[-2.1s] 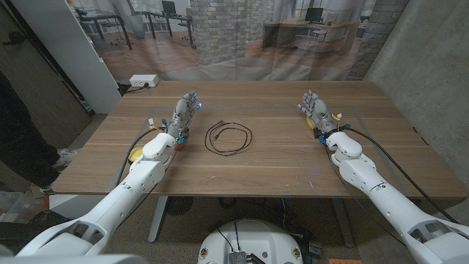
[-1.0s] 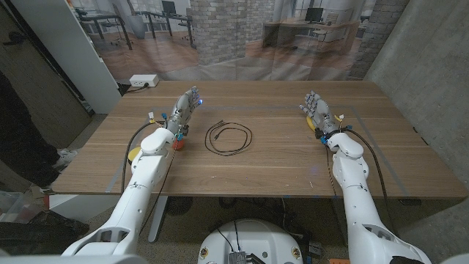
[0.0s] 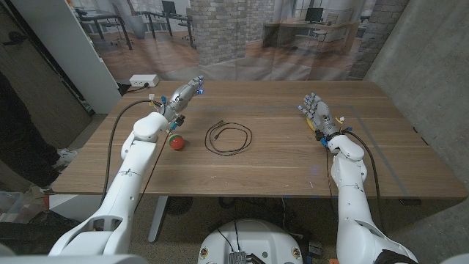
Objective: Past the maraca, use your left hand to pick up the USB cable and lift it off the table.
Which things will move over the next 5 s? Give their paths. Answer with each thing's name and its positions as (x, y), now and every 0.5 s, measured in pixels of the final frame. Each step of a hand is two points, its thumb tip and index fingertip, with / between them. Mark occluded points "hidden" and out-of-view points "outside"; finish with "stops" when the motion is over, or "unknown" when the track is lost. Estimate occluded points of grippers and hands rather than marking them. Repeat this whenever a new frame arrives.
left robot hand: (202, 92)/(202, 76) (204, 87)/(207, 73) (207, 81)/(212, 69) (211, 77)/(215, 65) (215, 75)/(221, 62) (219, 74)/(226, 61) (222, 76)/(232, 63) (228, 80)/(240, 67) (232, 84)/(244, 70) (236, 88)/(250, 73) (237, 91)/(252, 75)

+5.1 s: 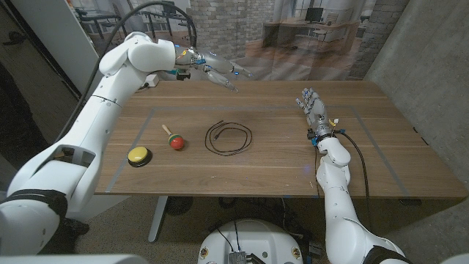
left robot hand: (237, 92)/(252, 76) (238, 93)/(256, 79) (239, 95)/(261, 82) (241, 99)/(264, 88) (242, 101)/(266, 94) (242, 104)/(267, 98) (241, 107)/(267, 105) (242, 110)/(267, 109) (242, 113)/(267, 112) (242, 117)/(267, 116) (243, 120)/(266, 120)

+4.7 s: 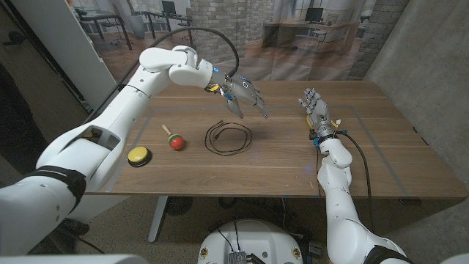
left robot hand: (243, 118)/(267, 117) (243, 122)/(266, 121) (243, 125)/(265, 125) (241, 128)/(263, 129) (239, 130)/(261, 132) (238, 131)/(259, 134) (237, 132)/(257, 136) (236, 134)/(256, 138) (236, 135)/(255, 140) (237, 136)/(255, 141) (239, 137)/(256, 142)

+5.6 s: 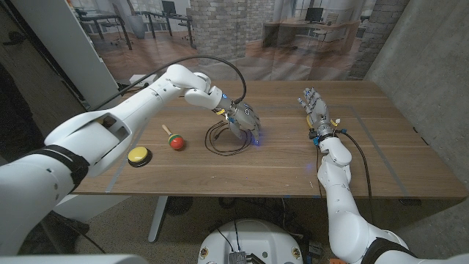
black USB cable: (228, 138) (228, 138) (227, 138) (225, 139) (223, 138) (225, 136) (229, 133) (233, 131) (238, 128) (242, 126) (246, 124)
left robot hand: (241, 139)/(256, 144) (242, 139)/(256, 144) (243, 140)/(253, 144) (244, 139)/(249, 142) (245, 137)/(247, 140) (247, 133)/(249, 135) (251, 126)/(253, 127) (254, 118)/(257, 119) (256, 111)/(260, 113) (258, 105)/(263, 106) (260, 99)/(265, 99)

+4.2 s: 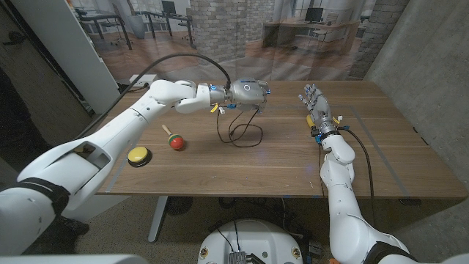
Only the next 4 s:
black USB cable: (240, 128) (244, 126) (248, 123) (251, 120) (254, 116) (256, 112) (258, 109) (259, 104) (259, 100)
left robot hand: (257, 109)/(261, 110) (259, 102)/(264, 103) (262, 96)/(267, 96) (264, 91)/(269, 91) (264, 85)/(271, 85) (265, 78)/(272, 78) (266, 72)/(273, 72) (267, 65)/(273, 65) (267, 59)/(273, 57)

